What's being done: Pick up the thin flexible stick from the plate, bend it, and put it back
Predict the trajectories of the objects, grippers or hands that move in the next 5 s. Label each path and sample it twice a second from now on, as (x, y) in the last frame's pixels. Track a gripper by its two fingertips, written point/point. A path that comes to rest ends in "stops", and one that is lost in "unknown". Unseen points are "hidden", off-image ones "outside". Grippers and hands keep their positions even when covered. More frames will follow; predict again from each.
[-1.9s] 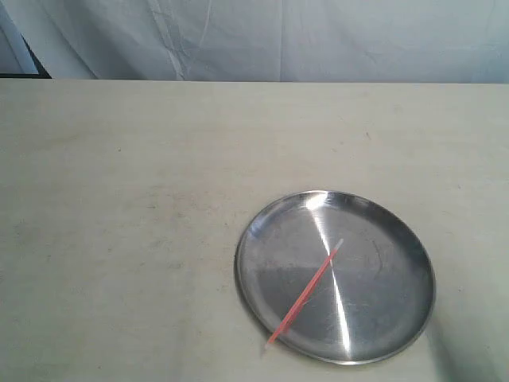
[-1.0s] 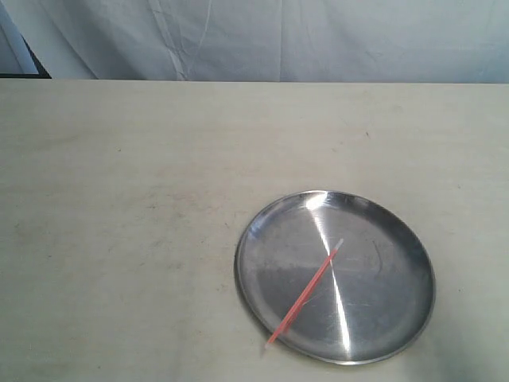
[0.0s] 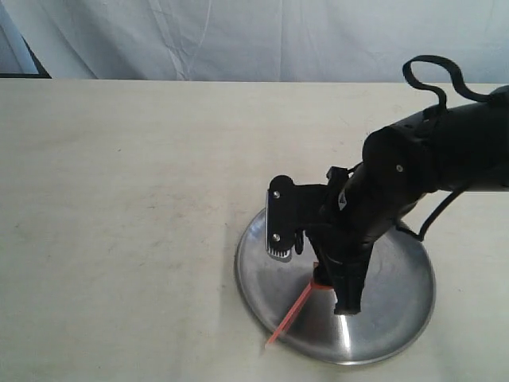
thin orange glow stick: (304, 295) (303, 293) (291, 278) (285, 264) (288, 268) (289, 270) (289, 270) (284, 259) (281, 229) (278, 198) (303, 175)
robot's right gripper: (317, 287)/(315, 239) (317, 290)/(313, 245) (314, 285)/(311, 259) (311, 283)/(311, 283) (302, 267)/(302, 267) (281, 287)/(282, 259) (284, 291)/(278, 247) (273, 281)/(272, 272) (257, 233)/(258, 229) (252, 186)/(255, 182) (278, 155)/(281, 153)

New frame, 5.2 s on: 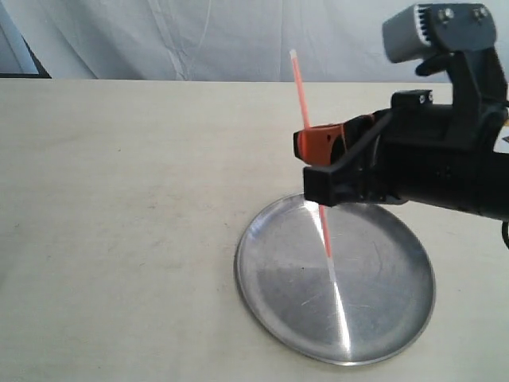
thin orange glow stick: (313, 166) (337, 122) (328, 138) (329, 140) (329, 142) (330, 143) (333, 142) (337, 160) (332, 166) (325, 170) (319, 174)
robot's left gripper: outside (99, 135)/(101, 133) (235, 205)/(235, 198) (307, 192)/(335, 199) (363, 222)/(364, 223) (365, 221)/(366, 221) (364, 220)/(366, 220) (353, 239)/(355, 239) (347, 237)/(349, 237) (341, 261)/(343, 261) (322, 228)/(324, 228)
robot's right gripper: (297, 143)/(301, 142) (329, 86)/(333, 87) (320, 98)/(324, 100) (320, 102)/(323, 104) (319, 104)/(323, 106) (325, 101)/(329, 102) (328, 102)/(333, 101) (328, 132)/(332, 129) (344, 143)/(349, 140) (335, 150)/(370, 127) (374, 134)/(410, 119)

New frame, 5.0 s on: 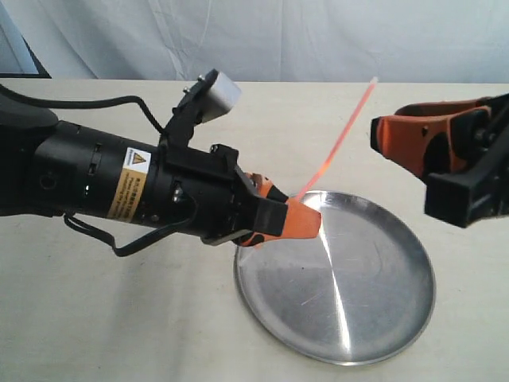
thin orange glow stick: (319, 174) (319, 177) (318, 179) (319, 183) (335, 191) (360, 189) (374, 179) (389, 169) (399, 168) (402, 181) (406, 194)
robot's left gripper: (322, 228)/(324, 228) (328, 237)/(329, 237) (328, 242)/(330, 243) (329, 242)/(331, 243) (340, 265)/(341, 265) (355, 204)/(356, 204) (389, 216)/(391, 217) (407, 181)/(409, 183) (392, 247)/(394, 248) (381, 160)/(383, 161) (406, 240)/(408, 241)
robot's right gripper: (374, 134)/(410, 119) (348, 152)/(398, 163) (337, 149)/(385, 166) (344, 108)/(389, 129) (296, 111)/(319, 117) (371, 100)/(372, 101) (392, 62)/(393, 62) (347, 127)/(348, 127) (368, 87)/(368, 87) (361, 105)/(361, 105) (373, 79)/(373, 79)

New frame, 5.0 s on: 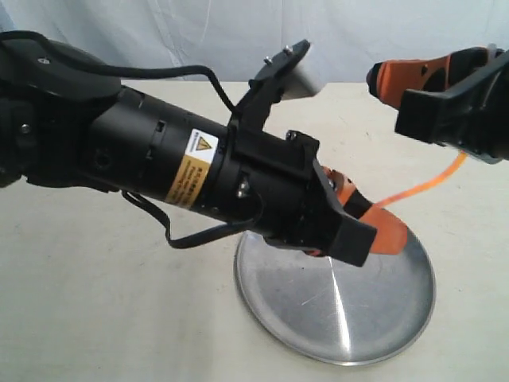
thin orange glow stick: (406, 194) (424, 159) (420, 125) (428, 200) (421, 186) (415, 172) (398, 155) (364, 132) (342, 120) (340, 126) (385, 107)
robot's left gripper: (406, 240)/(408, 241) (441, 184)/(443, 186) (400, 144)/(402, 145) (439, 239)/(441, 241) (384, 147)/(386, 148) (380, 175)/(382, 176) (340, 169)/(342, 169) (336, 160)/(337, 160) (335, 157)/(336, 158) (337, 169)/(338, 170) (349, 154)/(351, 154)
robot's right gripper: (373, 79)/(373, 79) (344, 92)/(344, 92) (405, 53)/(405, 53) (386, 74)/(386, 74) (395, 76)/(395, 76) (444, 57)/(444, 57) outside (496, 86)/(497, 86) (375, 93)/(421, 113) (309, 101)/(340, 114) (353, 64)/(355, 64)

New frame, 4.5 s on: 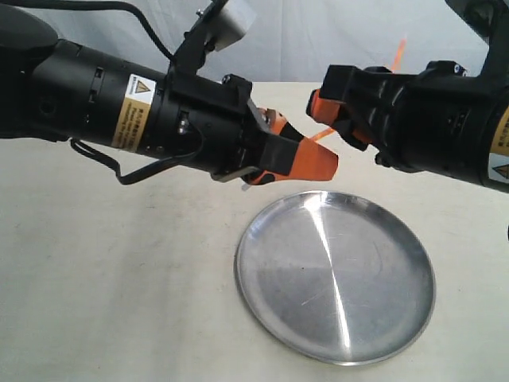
thin orange glow stick: (340, 126) (385, 107) (430, 88) (405, 149) (362, 230) (349, 260) (342, 262) (342, 265) (344, 268) stops
robot's left gripper: (337, 169)/(338, 170) (349, 154)/(351, 154) (337, 185)/(360, 195) (290, 109)/(291, 109) outside outside outside outside outside stops
robot's right gripper: (309, 101)/(340, 114) (353, 64)/(355, 64) (413, 60)/(415, 60) (403, 139)/(405, 139) (346, 224)/(347, 224) (333, 260)/(334, 259) (325, 254)/(326, 253) (311, 256)/(344, 232) (404, 165)/(405, 165) (481, 113)/(482, 113) outside

